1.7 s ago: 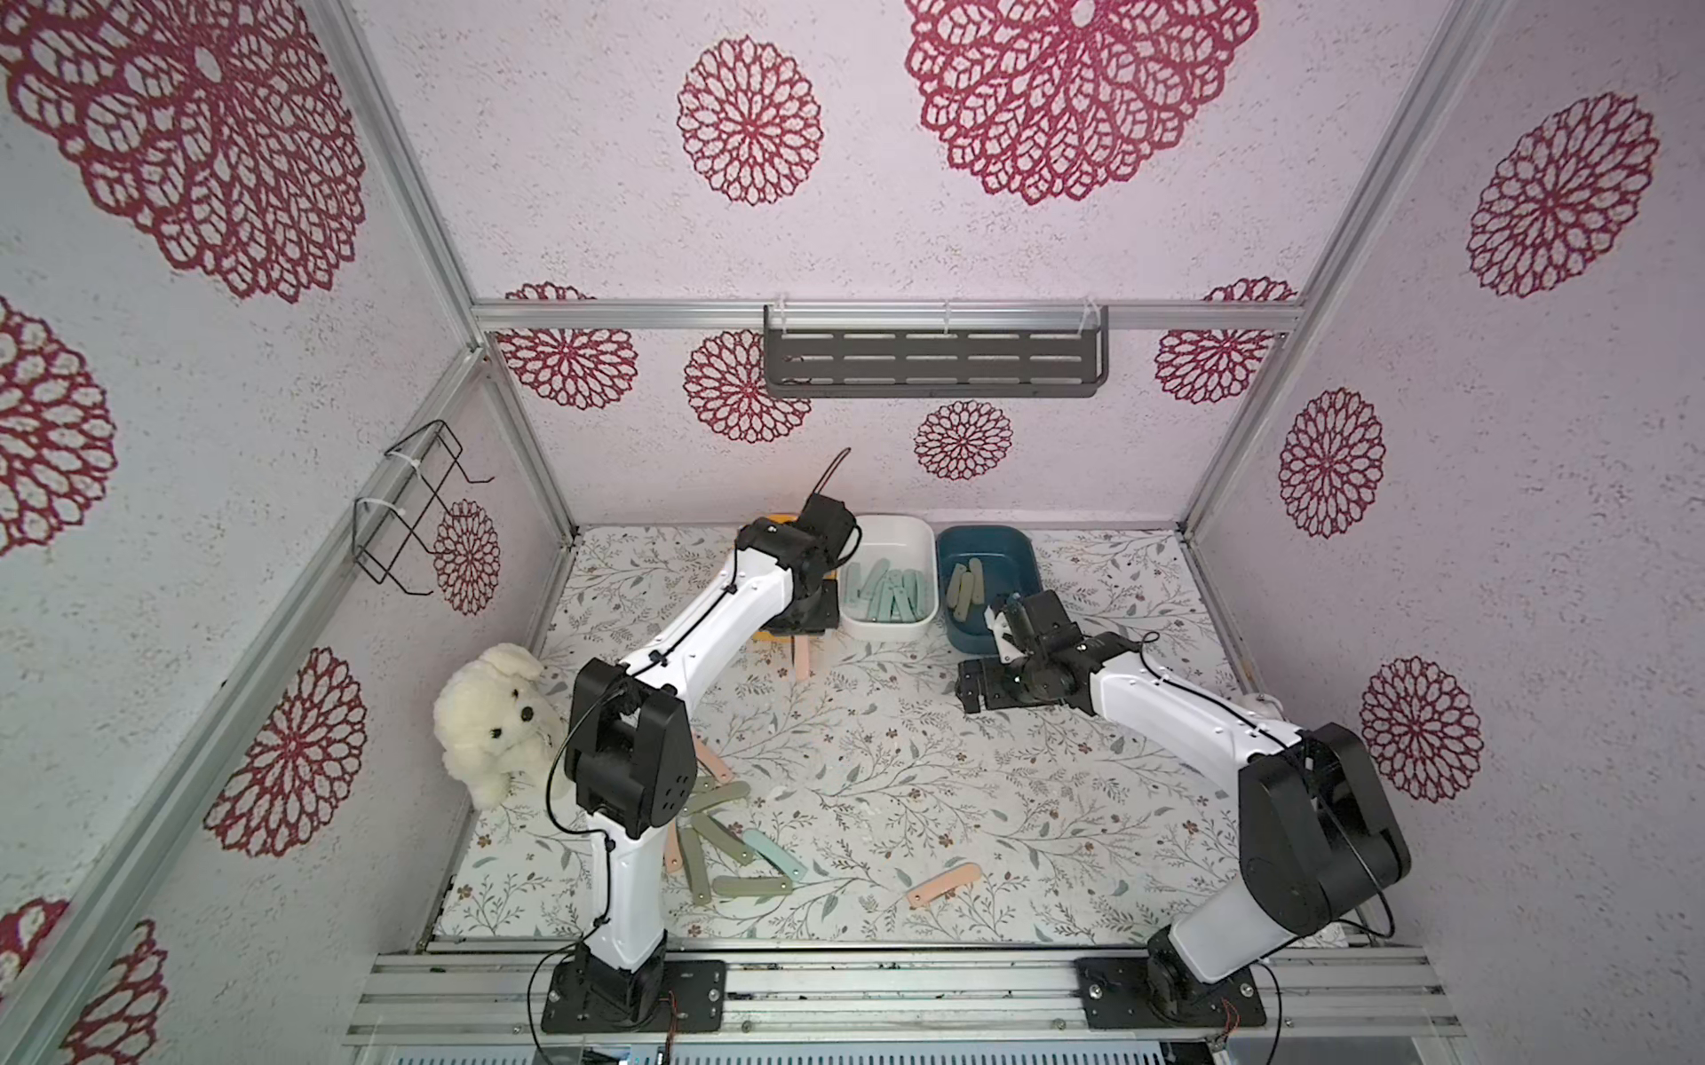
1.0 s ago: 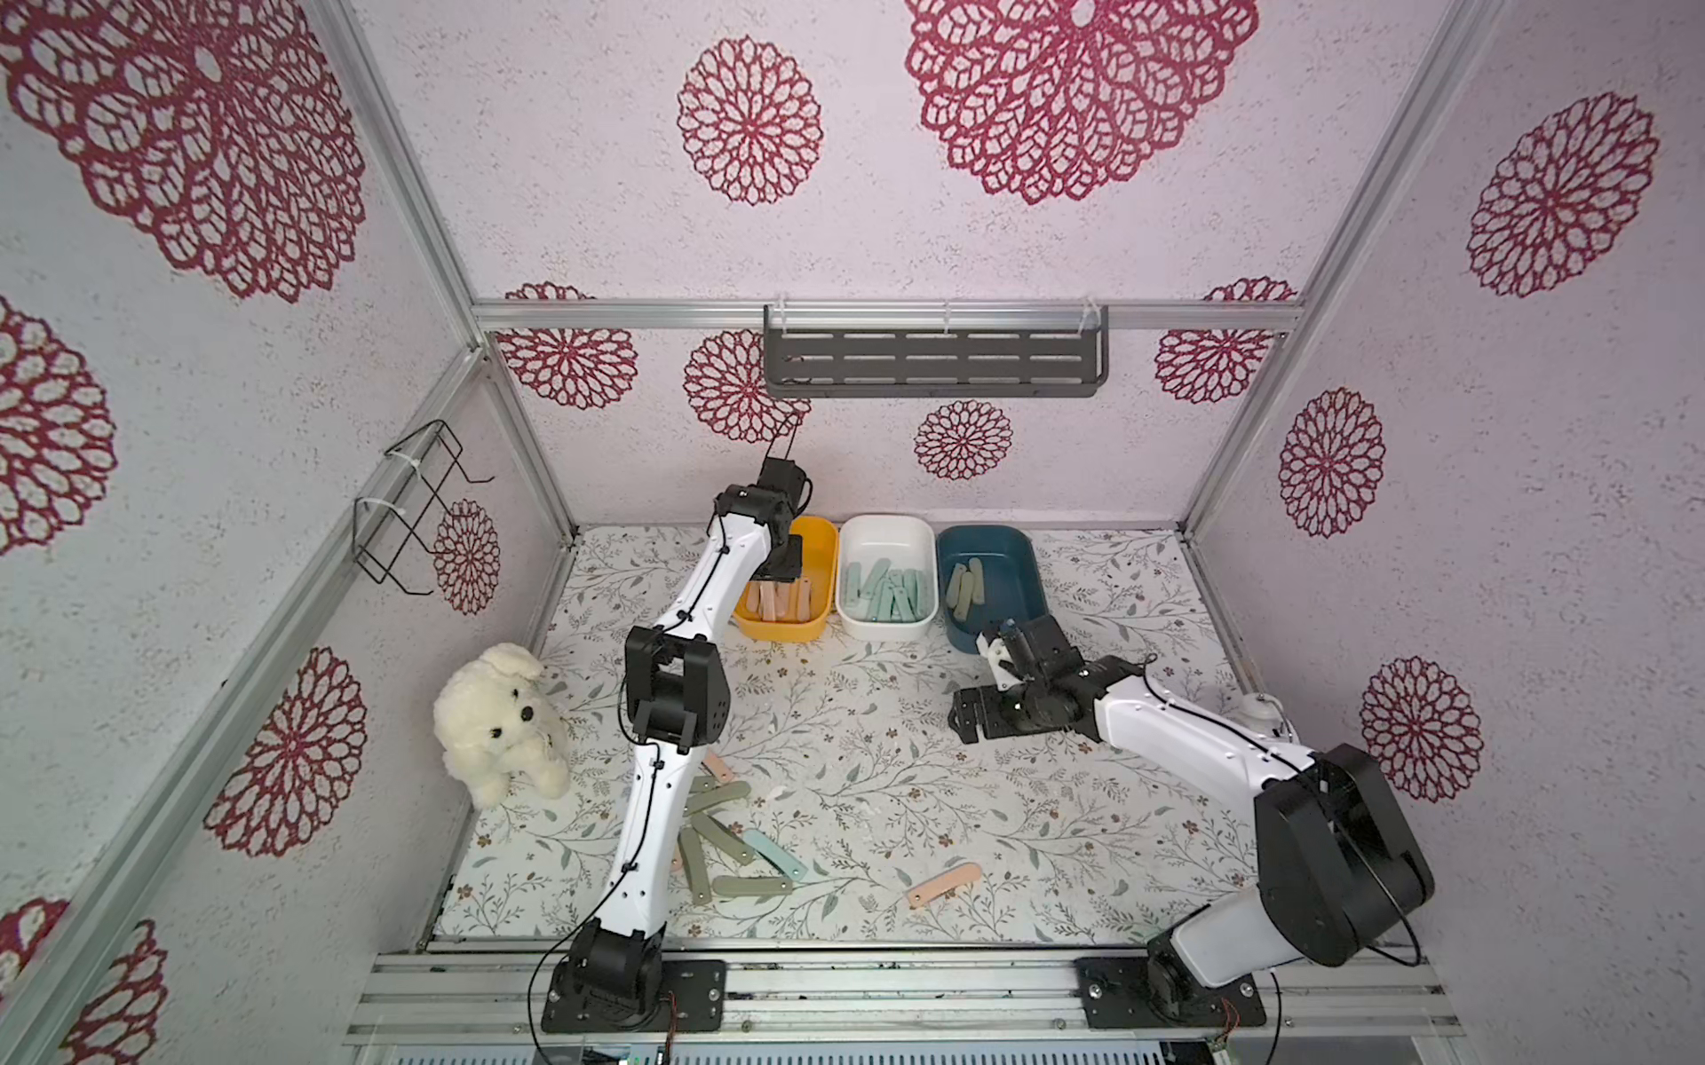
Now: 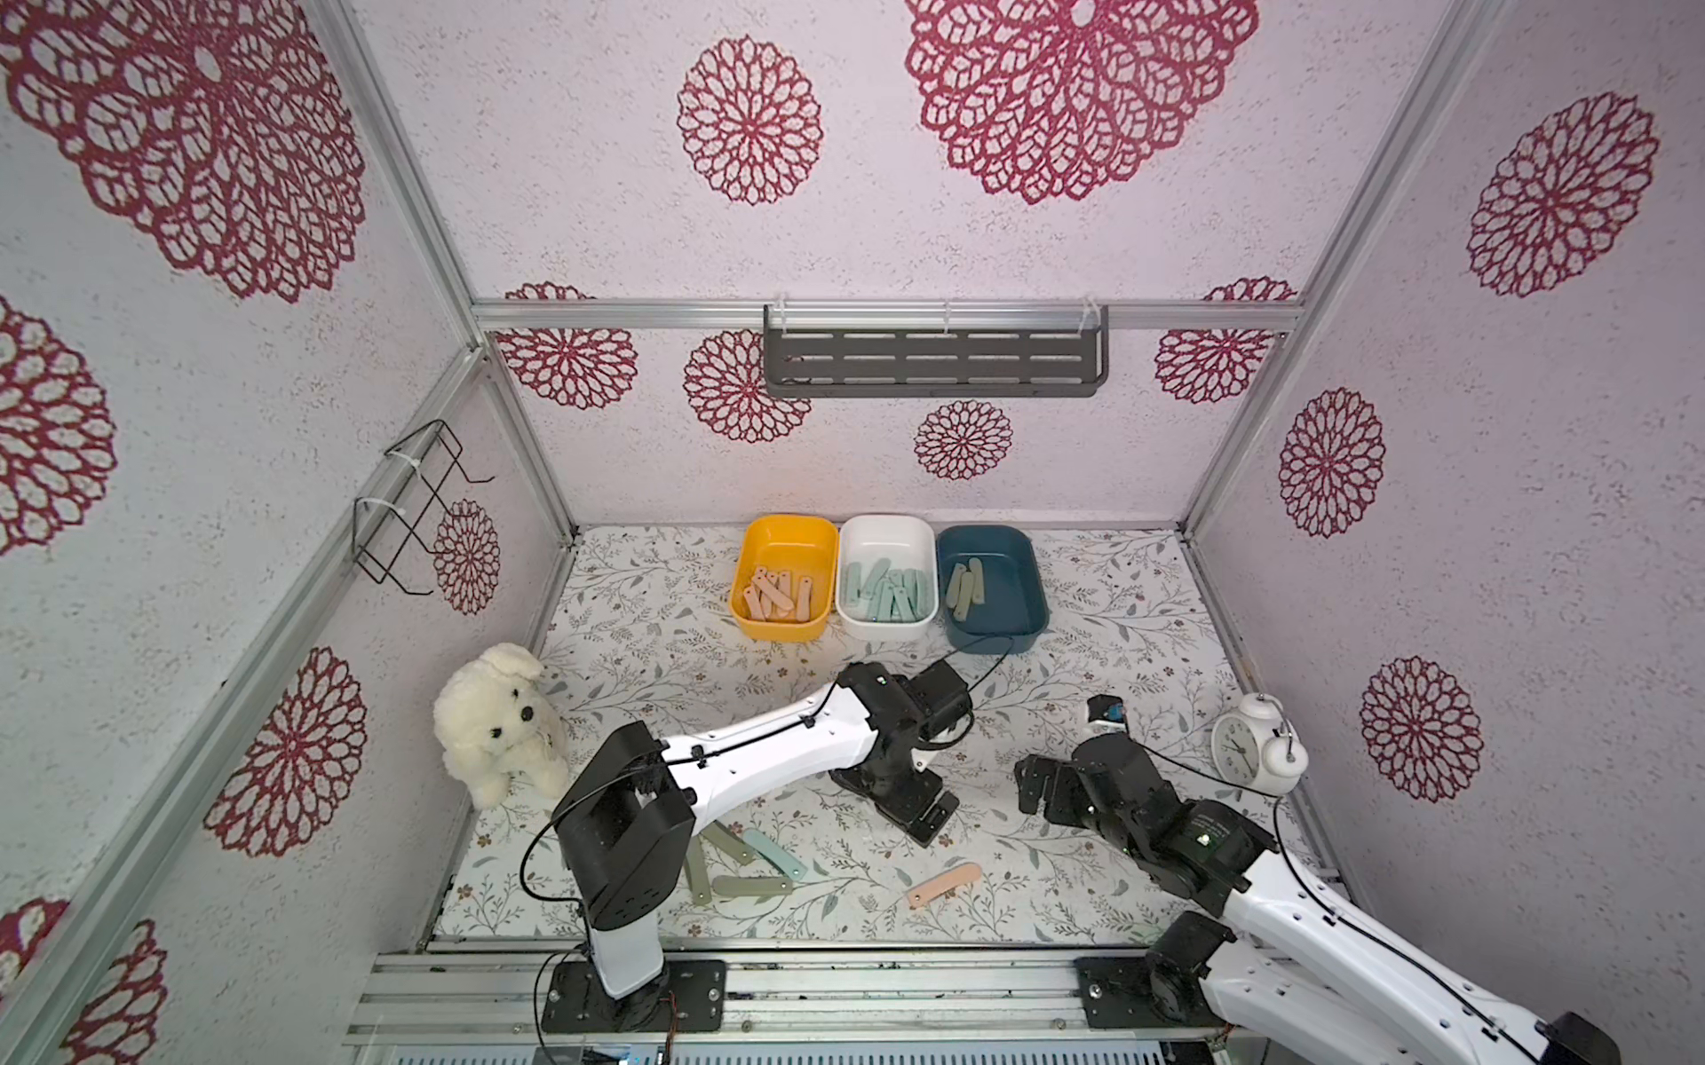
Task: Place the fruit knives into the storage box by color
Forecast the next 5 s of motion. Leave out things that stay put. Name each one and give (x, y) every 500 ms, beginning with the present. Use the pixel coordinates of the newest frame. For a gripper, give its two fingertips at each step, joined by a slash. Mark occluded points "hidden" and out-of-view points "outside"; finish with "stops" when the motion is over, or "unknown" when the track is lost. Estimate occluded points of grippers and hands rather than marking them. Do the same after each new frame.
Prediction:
pink fruit knife: (940, 884) (940, 884) (939, 881) (911, 837) (862, 753) (815, 662) (787, 615) stops
left gripper: (922, 844)/(954, 807) (945, 884)/(979, 850) (949, 901)/(977, 875) (915, 853)/(934, 835) (861, 759)/(880, 748) (807, 660)/(828, 657) (773, 609)/(794, 609) (753, 599)/(792, 592) (734, 630)/(785, 620) (728, 644)/(778, 633) (727, 644)/(780, 634)
right gripper: (1023, 764)/(1023, 812) (1043, 761)/(1039, 810) (1047, 757)/(1040, 807) (1023, 750)/(1019, 797) (984, 732)/(986, 778) (942, 707)/(946, 753) (888, 704)/(899, 749) (822, 763)/(849, 803) (758, 843)/(799, 878) (754, 862)/(786, 888) (797, 812)/(818, 833)

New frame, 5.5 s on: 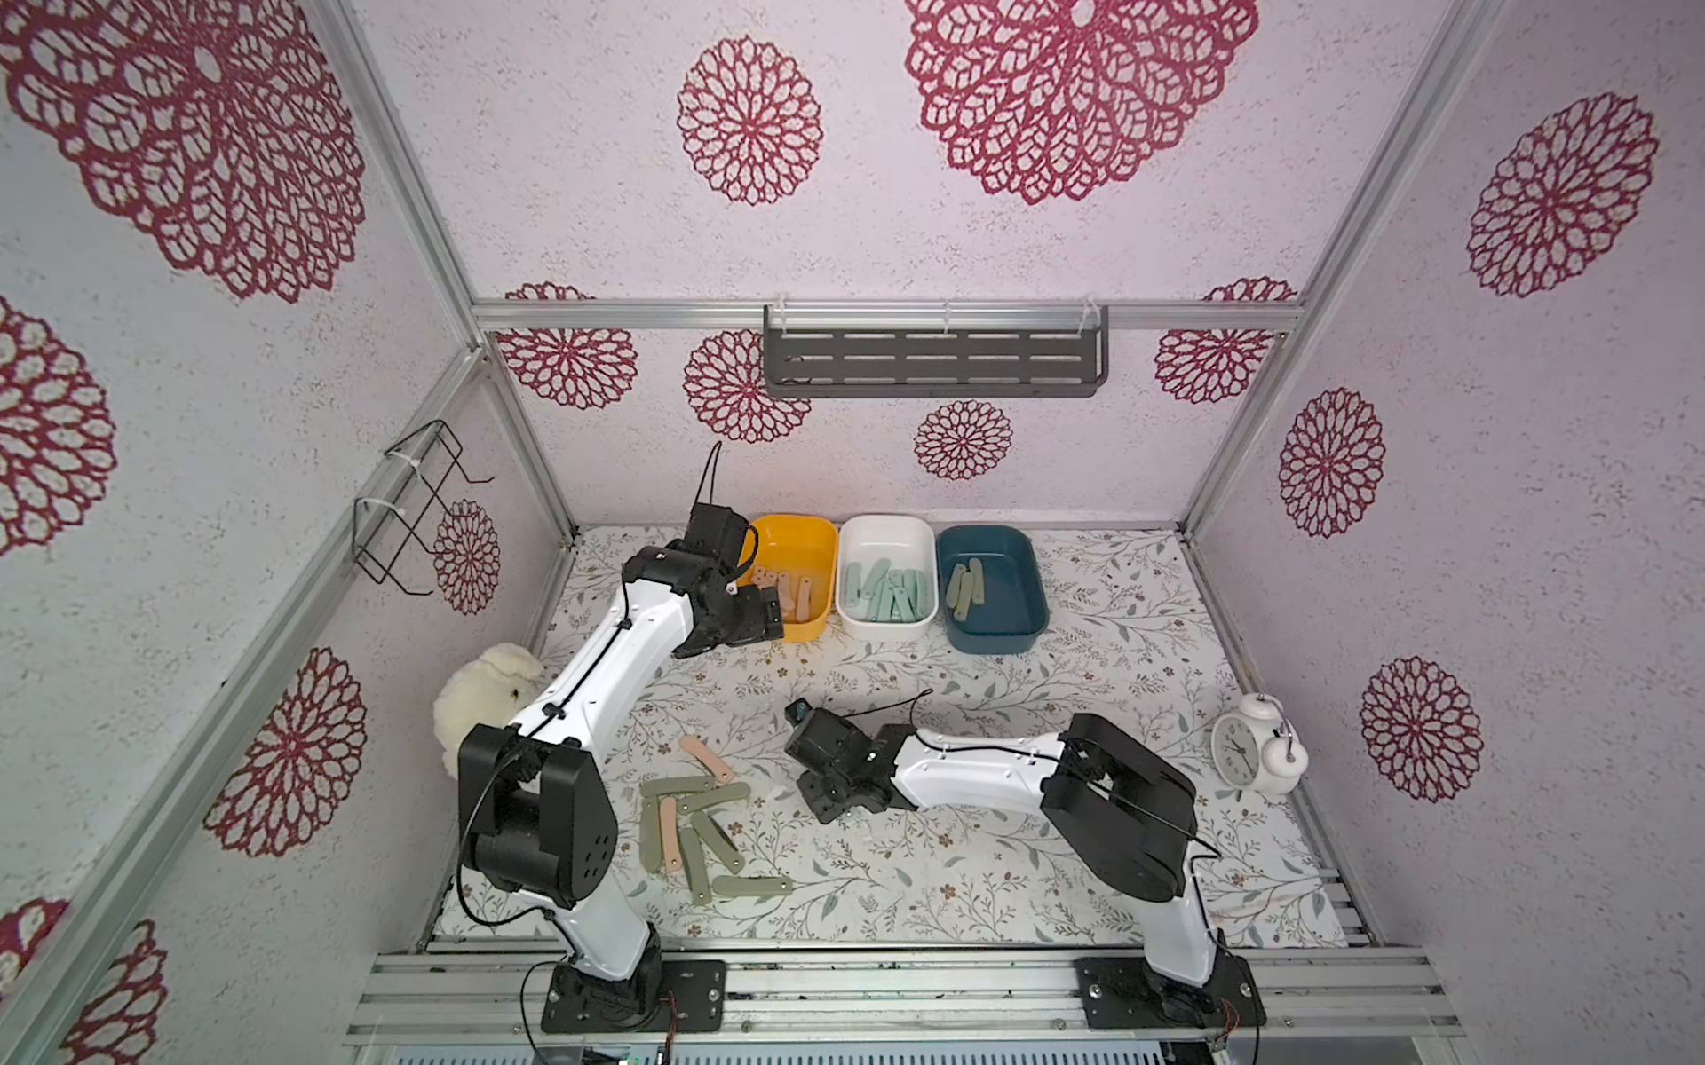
mint fruit knife: hidden hidden (866, 761) hidden hidden (892, 595) (892, 596) (892, 596) hidden hidden hidden
left gripper: (727, 644)/(781, 634) (725, 644)/(778, 634) (725, 642)/(778, 631) (721, 643)/(776, 631) (717, 646)/(774, 633) (695, 682)/(768, 657) (660, 746)/(758, 702) (660, 756)/(751, 711) (678, 746)/(747, 714) (675, 758)/(738, 729) (697, 744)/(721, 734)
right gripper: (807, 796)/(826, 817) (802, 785)/(818, 807) (839, 753)/(855, 772) (854, 662)/(870, 677) (866, 600)/(888, 609) (862, 575)/(887, 589) (840, 561)/(857, 596) (849, 595)/(871, 635) (867, 661)/(888, 701) stops

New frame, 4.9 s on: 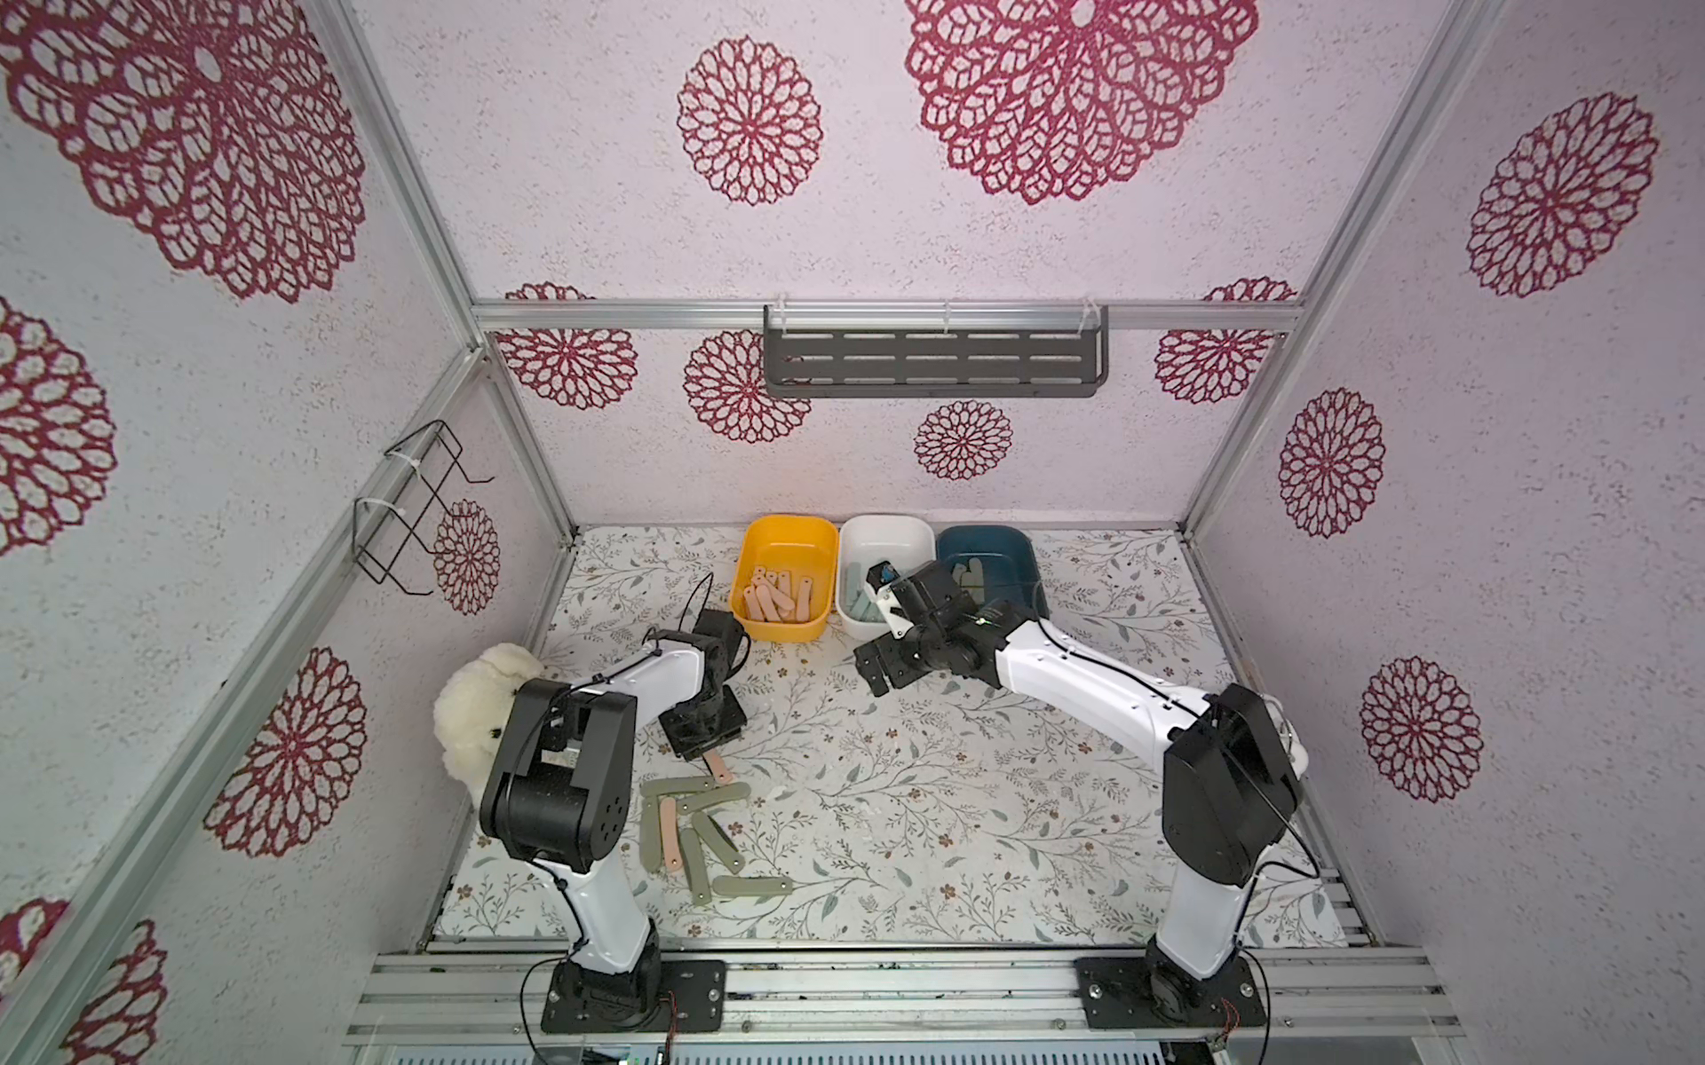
pink fruit knife: (711, 756) (717, 710) (726, 666) (747, 626) (765, 595) stops
olive fruit knife: (695, 865) (695, 865) (695, 865) (695, 865) (695, 865) (695, 865) (695, 865) (695, 865) (722, 837) (796, 814) (868, 803)
left gripper: (695, 753)/(719, 743) (703, 706)/(725, 697) (713, 660)/(734, 652) (736, 617)/(755, 611) (752, 585)/(776, 579) (746, 586)/(797, 575) (709, 628)/(767, 610) (661, 668)/(717, 647) (655, 678)/(713, 653) (654, 694)/(725, 656) (672, 712)/(756, 661)
right gripper: (858, 655)/(877, 695) (858, 655)/(877, 695) (858, 656)/(877, 695) (858, 658)/(877, 698) (857, 661)/(876, 701) (850, 671)/(874, 711) (786, 769)/(821, 801) (685, 860)/(725, 889) (717, 837)/(749, 863) (792, 815)/(817, 841) (871, 801)/(893, 831)

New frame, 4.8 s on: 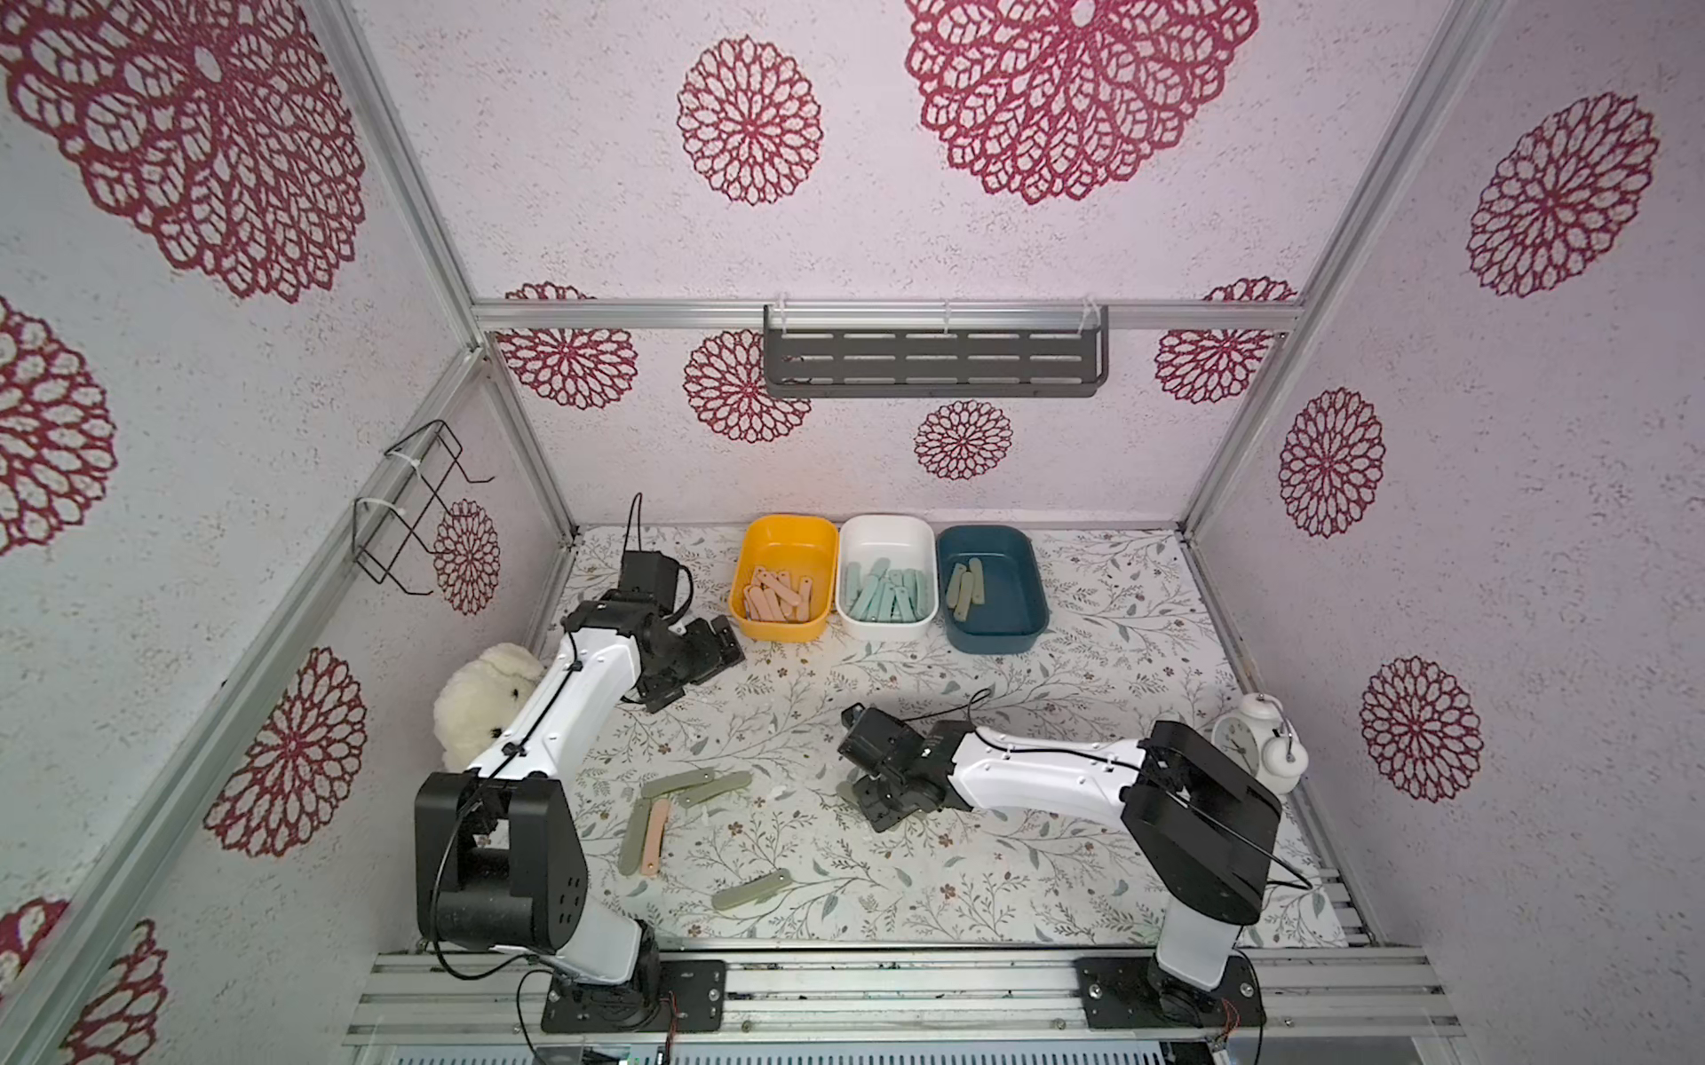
olive fruit knife: hidden hidden (895, 793) hidden hidden hidden (977, 614) (992, 608) stops
left gripper: (655, 708)/(741, 658) (688, 711)/(770, 662) (697, 702)/(778, 655) (698, 695)/(781, 650) (700, 694)/(783, 649) (718, 682)/(803, 640) (745, 638)/(825, 596) (741, 651)/(821, 610) (720, 731)/(807, 691) (714, 782)/(800, 737) (714, 787)/(799, 741)
right gripper: (861, 801)/(882, 828) (888, 806)/(912, 842) (888, 795)/(908, 827) (876, 774)/(892, 797) (882, 764)/(898, 785) (911, 697)/(925, 716) (965, 605)/(985, 613) (969, 588)/(1000, 596) (910, 683)/(939, 718) (873, 804)/(907, 841) (869, 823)/(900, 857)

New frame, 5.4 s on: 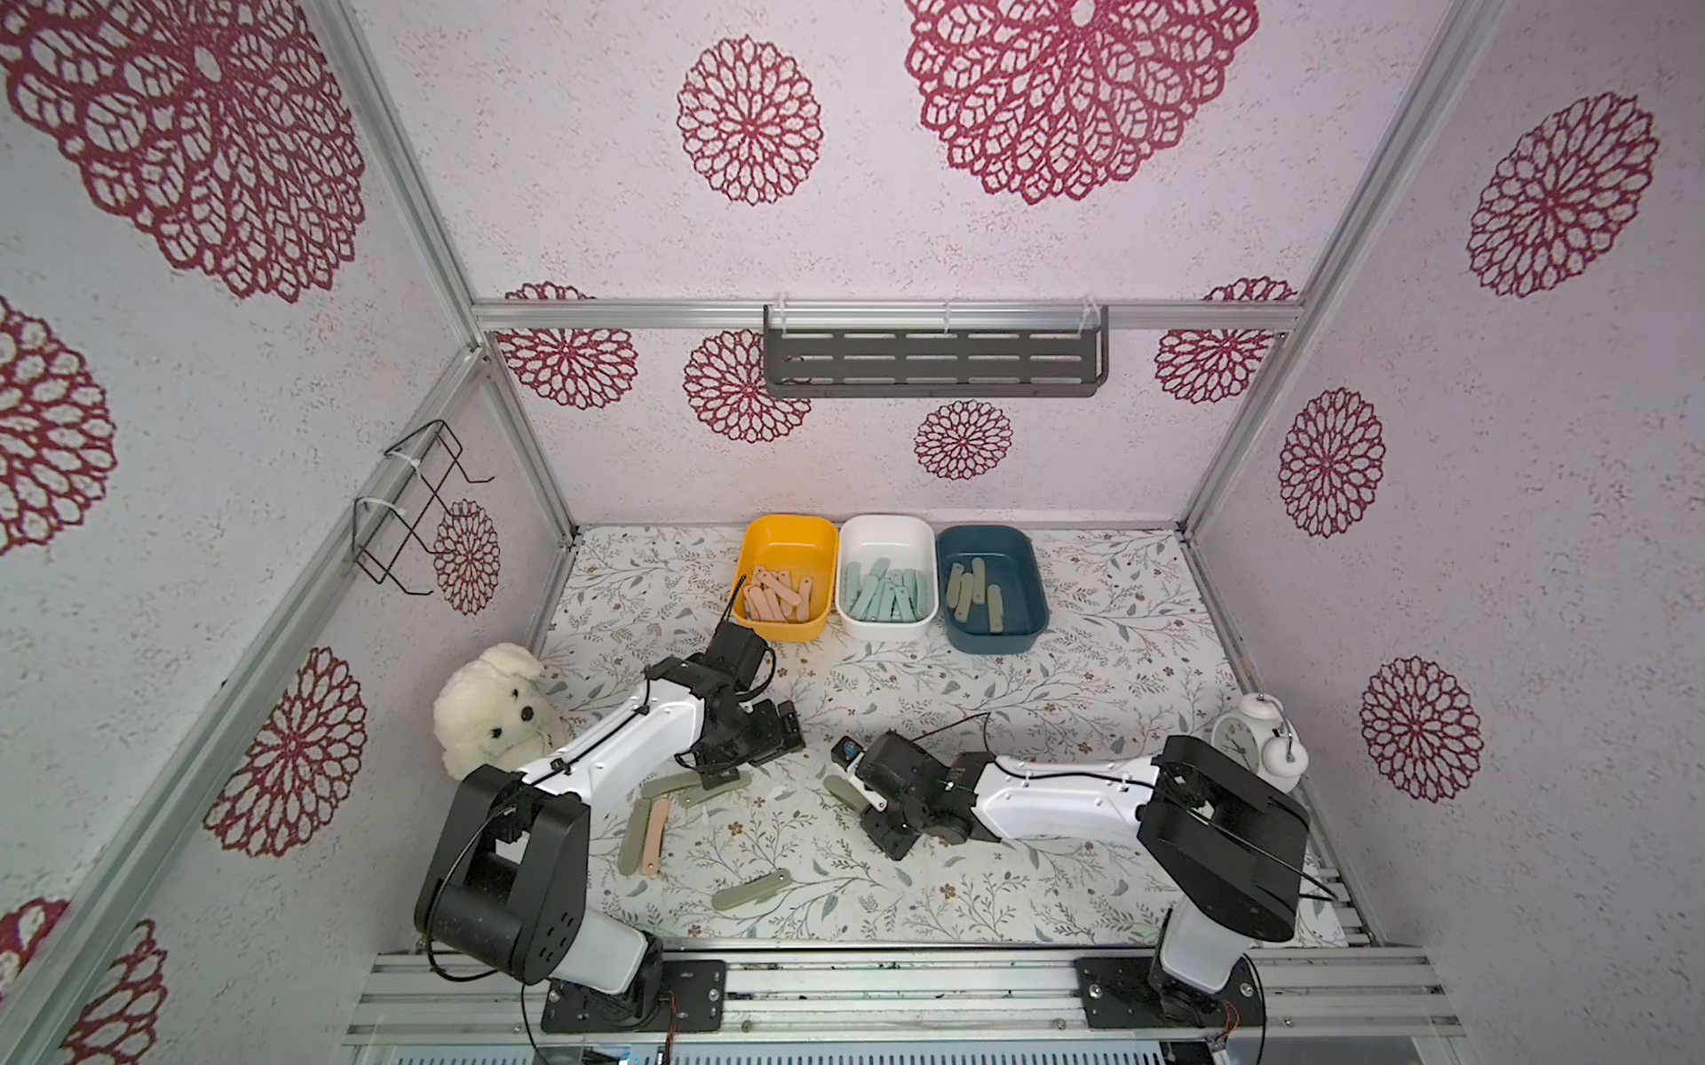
olive fruit knife: (855, 796) (866, 792) (895, 761) (927, 700) (959, 638) (978, 602) hidden hidden hidden hidden (978, 604)
left gripper: (714, 785)/(799, 740) (714, 770)/(803, 727) (710, 755)/(800, 712) (699, 745)/(790, 703) (688, 735)/(779, 693) (674, 755)/(764, 708) (660, 807)/(747, 752) (667, 809)/(750, 755) (682, 820)/(764, 771) (704, 797)/(739, 781) (715, 784)/(739, 776)
right gripper: (869, 825)/(898, 857) (880, 824)/(904, 849) (902, 788)/(924, 810) (927, 714)/(949, 731) (952, 640)/(973, 652) (955, 611)/(974, 629) (930, 639)/(946, 679) (932, 639)/(948, 679) (930, 639)/(946, 679) (932, 645)/(948, 687) (947, 643)/(961, 683)

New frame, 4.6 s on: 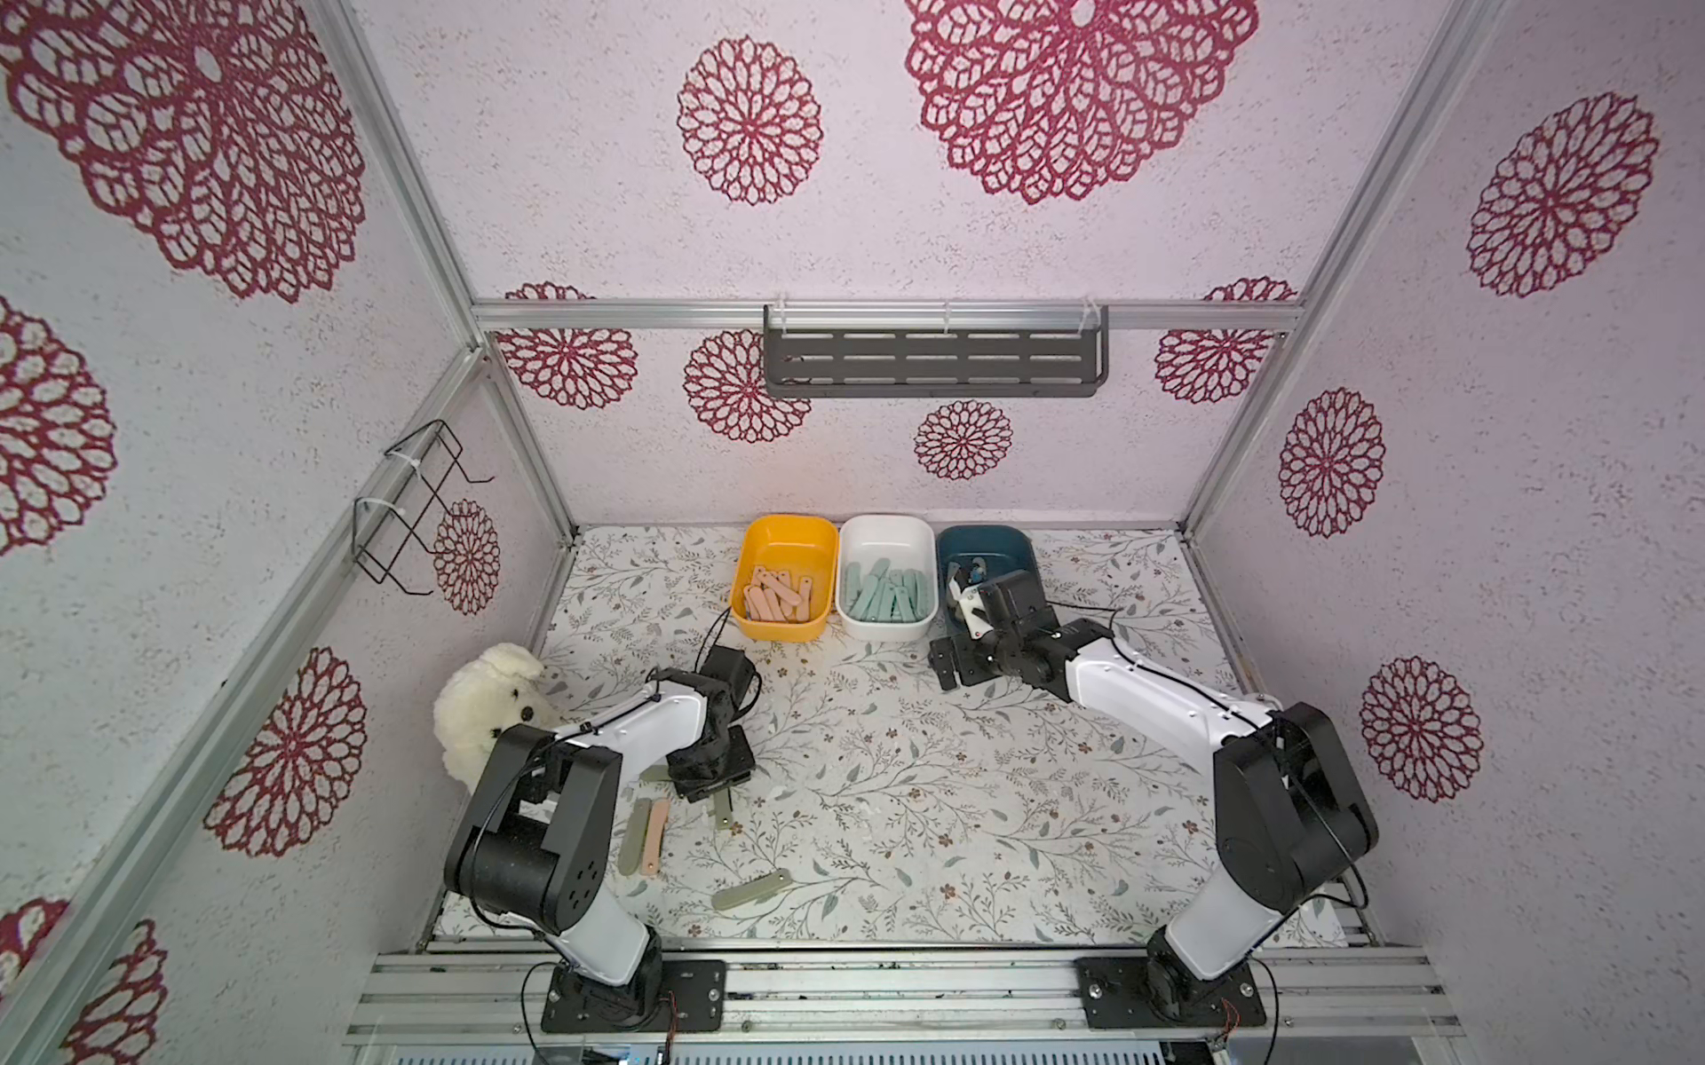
olive fruit knife: (751, 889) (751, 889) (751, 889) (751, 889) (751, 889) (751, 889) (751, 889) (751, 889) hidden (861, 773) (869, 767)
olive fruit knife: (722, 793) (730, 791) hidden hidden (964, 570) (964, 592) stops
left gripper: (709, 791)/(733, 783) (717, 783)/(741, 775) (807, 691)/(829, 683) (897, 600)/(917, 592) (922, 577)/(948, 563) (849, 589)/(893, 566) (706, 681)/(786, 633) (670, 711)/(758, 659) (669, 720)/(754, 663) (670, 729)/(753, 670) (674, 735)/(757, 674)
right gripper: (932, 647)/(948, 690) (951, 642)/(964, 682) (990, 666)/(998, 709) (1029, 691)/(1032, 736) (995, 731)/(1007, 773) (885, 807)/(920, 843) (757, 897)/(805, 919) (745, 881)/(783, 896) (786, 810)/(814, 832) (831, 743)/(855, 775) (863, 690)/(882, 730)

